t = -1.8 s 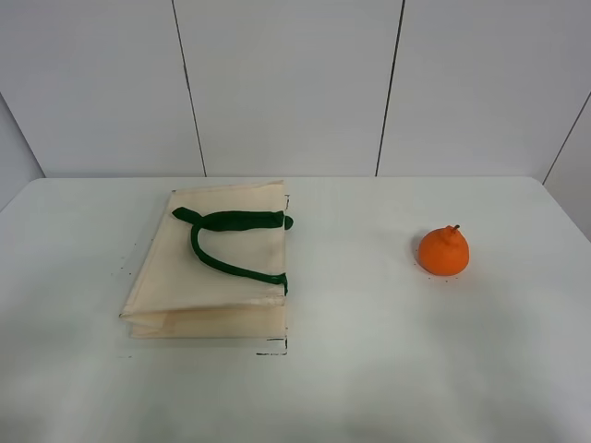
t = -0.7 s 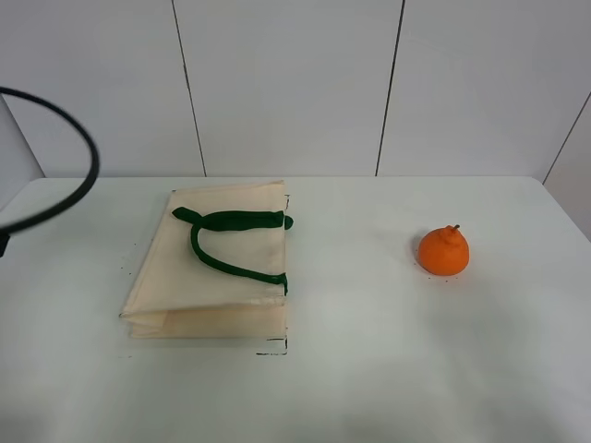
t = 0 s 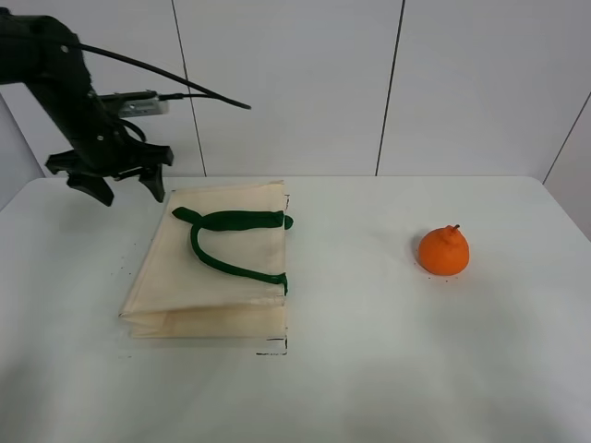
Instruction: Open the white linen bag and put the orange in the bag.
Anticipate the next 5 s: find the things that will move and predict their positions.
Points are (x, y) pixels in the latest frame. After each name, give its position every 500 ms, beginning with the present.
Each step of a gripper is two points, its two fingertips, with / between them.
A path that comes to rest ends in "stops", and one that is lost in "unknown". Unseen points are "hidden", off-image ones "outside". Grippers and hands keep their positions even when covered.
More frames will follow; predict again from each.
white linen bag with green handles: (214, 262) (214, 262) (214, 262) (213, 262) (212, 257) (213, 251) (214, 247) stops
orange: (443, 252) (443, 252) (443, 252) (443, 252) (443, 252) (443, 252) (443, 252) (443, 252) (443, 252) (445, 219) (351, 163)
left gripper: (109, 206)/(161, 202) (153, 233)/(199, 231) (180, 252)/(209, 251) (187, 242)/(199, 241) (187, 169)/(196, 170) (180, 105)/(190, 108) (170, 91)/(181, 93) (166, 86)/(177, 88) (166, 86)/(177, 88) (165, 81)/(177, 83) (165, 79)/(176, 81)
right gripper: outside outside outside outside outside outside (527, 255)/(574, 265) (445, 220)/(502, 215) (421, 258)/(472, 254) (426, 208)/(446, 222) (338, 145)/(348, 168)

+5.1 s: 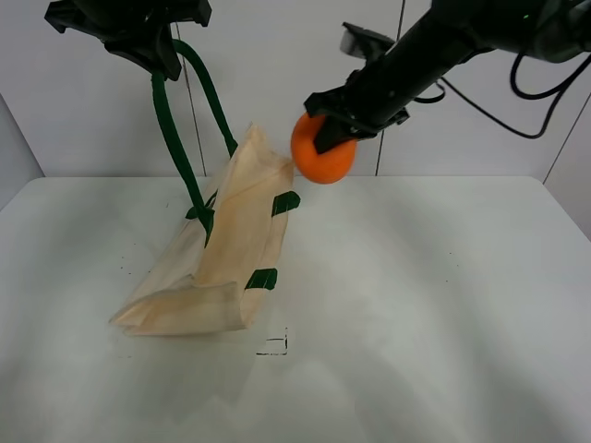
orange: (323, 149) (255, 211) (246, 218) (233, 243) (221, 251) (210, 258) (210, 258) (210, 258) (210, 258) (210, 258) hidden
left gripper: (165, 78)/(176, 80) (165, 78)/(176, 80) (167, 78)/(178, 80) (167, 79)/(178, 80) (167, 79)/(178, 81) (167, 79)/(178, 81) (167, 79)/(178, 81) (167, 79)/(178, 81) (167, 80)/(178, 82) (167, 80)/(178, 82) (161, 111)/(181, 113)
right gripper: (311, 129)/(319, 153) (236, 194)/(252, 213) (224, 216)/(260, 218) (253, 220)/(300, 217) (334, 209)/(383, 206) (411, 199)/(462, 194) (425, 180)/(477, 177) (460, 175)/(519, 171) (532, 285)/(589, 280) outside outside

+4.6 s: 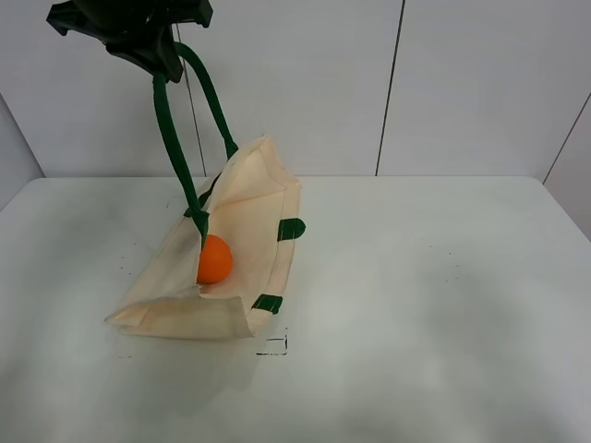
white linen bag with green handles: (218, 248) (219, 256) (220, 263) (221, 270) stops
left gripper: (167, 80)/(178, 82) (158, 123)/(182, 125) (149, 165)/(186, 168) (140, 208)/(189, 211) (91, 221)/(145, 221) (44, 263)/(100, 262) (0, 306)/(50, 304) outside outside outside outside

